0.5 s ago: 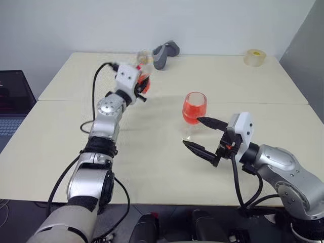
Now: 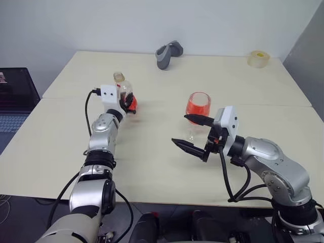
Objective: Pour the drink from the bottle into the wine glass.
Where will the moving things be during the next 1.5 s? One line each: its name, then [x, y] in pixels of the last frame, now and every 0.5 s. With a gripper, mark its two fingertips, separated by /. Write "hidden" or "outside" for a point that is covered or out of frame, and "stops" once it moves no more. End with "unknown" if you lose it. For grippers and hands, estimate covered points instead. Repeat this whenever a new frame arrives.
plastic bottle with red drink: [125, 93] [120, 100] stops
left gripper: [116, 92]/[132, 93] [112, 104]/[130, 105] [102, 110]/[127, 111] [94, 122]/[119, 122]
right gripper: [172, 139]/[184, 116] [170, 141]/[181, 117] [180, 147]/[193, 127] [210, 132]/[229, 124]

